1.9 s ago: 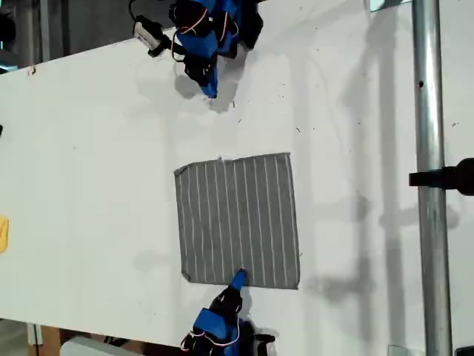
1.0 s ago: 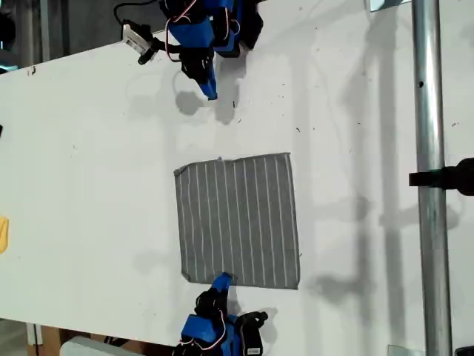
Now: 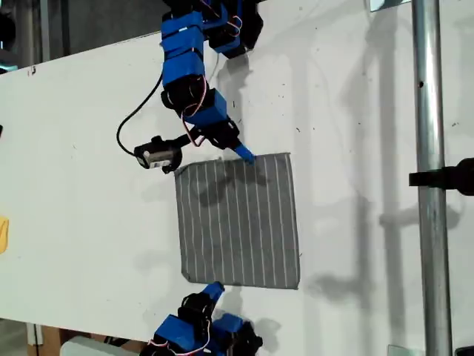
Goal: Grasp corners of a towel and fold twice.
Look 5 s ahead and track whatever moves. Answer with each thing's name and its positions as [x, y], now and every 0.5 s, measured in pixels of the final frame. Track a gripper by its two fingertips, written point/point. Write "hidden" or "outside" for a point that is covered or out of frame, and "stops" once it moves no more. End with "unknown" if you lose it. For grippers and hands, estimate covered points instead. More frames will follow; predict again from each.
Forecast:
gray striped towel: [237, 221] [237, 221] [237, 221] [237, 220] [237, 220] [237, 220] [238, 220] [236, 219] [237, 211] [229, 210] [212, 213]
robot's left gripper: [219, 280]/[219, 280] [220, 280]/[220, 280] [221, 280]/[221, 280] [223, 280]/[223, 280] [241, 272]/[231, 286] [260, 278]/[249, 293] [280, 279]/[269, 295] [284, 273]/[283, 273] [275, 260]/[274, 260] [250, 258]/[250, 258] [203, 259]/[203, 259]
robot's right gripper: [233, 142]/[244, 157] [253, 146]/[270, 162] [263, 152]/[278, 165] [266, 156]/[266, 157] [266, 156]/[266, 156] [266, 156]/[266, 156] [266, 156]/[266, 156] [266, 156]/[266, 156] [261, 149]/[261, 149] [246, 148]/[247, 149] [185, 159]/[185, 159]

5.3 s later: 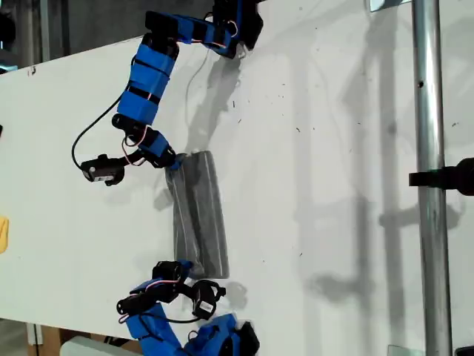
gray striped towel: [199, 214] [204, 214] [204, 214] [203, 214] [203, 214] [202, 214] [202, 214] [201, 199] [209, 180] [221, 160] [223, 157]
robot's left gripper: [191, 262]/[191, 263] [204, 265]/[204, 265] [215, 265]/[214, 275] [210, 288]/[211, 304] [232, 277]/[232, 277] [245, 272]/[245, 272] [248, 273]/[248, 273] [248, 274]/[248, 275] [248, 275]/[248, 275] [248, 274]/[248, 274] [243, 274]/[243, 274]
robot's right gripper: [173, 160]/[173, 161] [194, 162]/[194, 163] [199, 158]/[202, 163] [188, 132]/[196, 153] [212, 85]/[213, 115] [208, 101]/[206, 129] [202, 141]/[200, 169] [195, 151]/[195, 155] [209, 94]/[208, 95] [208, 153]/[208, 154] [184, 145]/[180, 158]

